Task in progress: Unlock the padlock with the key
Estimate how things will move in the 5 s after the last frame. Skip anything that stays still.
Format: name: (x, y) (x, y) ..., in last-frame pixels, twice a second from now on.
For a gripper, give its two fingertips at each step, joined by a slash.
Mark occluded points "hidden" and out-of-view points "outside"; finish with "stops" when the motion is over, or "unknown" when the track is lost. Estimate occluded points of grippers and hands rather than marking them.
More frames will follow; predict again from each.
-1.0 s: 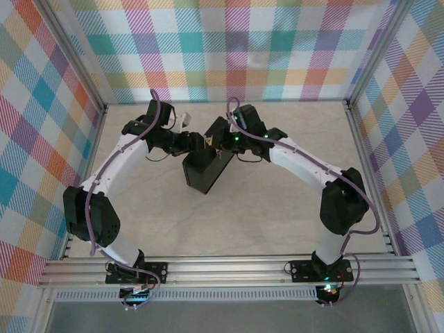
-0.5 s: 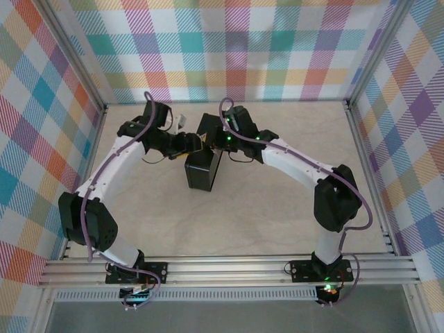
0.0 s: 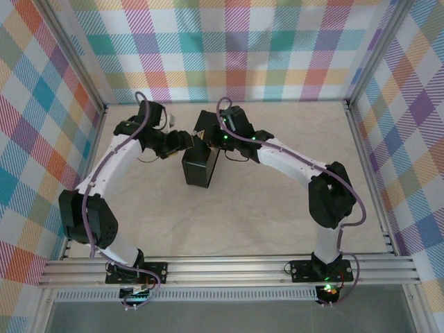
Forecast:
small black padlock: (206, 138) (204, 135) (201, 131) (205, 132) (235, 147) (265, 162) (289, 173) hidden hidden hidden hidden
silver keys on ring: (211, 147) hidden hidden hidden hidden hidden (286, 184) (286, 184) hidden hidden (286, 184)
robot's left gripper: (178, 151)/(191, 146) (189, 156)/(197, 153) (191, 156)/(198, 153) (179, 148)/(190, 141) (161, 147)/(174, 139) (154, 149)/(168, 142) (148, 153)/(162, 143) (144, 159)/(157, 149) (141, 160)/(155, 150) (144, 165)/(158, 156) (167, 167)/(180, 159)
robot's right gripper: (204, 136)/(208, 138) (198, 130)/(202, 131) (196, 128)/(200, 129) (207, 117)/(211, 119) (272, 146)/(276, 148) (286, 166)/(296, 170) (247, 145)/(269, 149) (193, 144)/(216, 140) (186, 153)/(210, 145) (197, 150)/(217, 149) (214, 157)/(226, 163)

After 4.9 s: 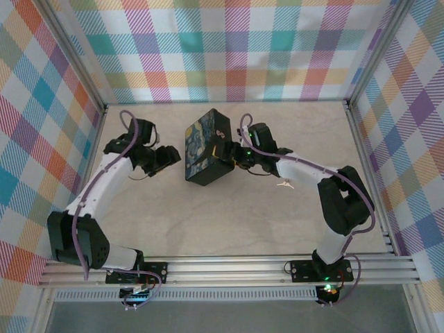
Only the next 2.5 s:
black tin box with Starry Night lid: (209, 147) (202, 151) (205, 153) (205, 156) stops
robot's left gripper: (163, 168)/(177, 160) (169, 162)/(182, 155) (169, 164)/(182, 157) (168, 163)/(182, 156) (129, 153)/(153, 144) (129, 175)/(152, 170)
robot's right gripper: (214, 154)/(227, 160) (211, 158)/(222, 165) (213, 162)/(230, 169) (218, 166)/(235, 172) (256, 150)/(278, 153) (295, 164)/(318, 167)

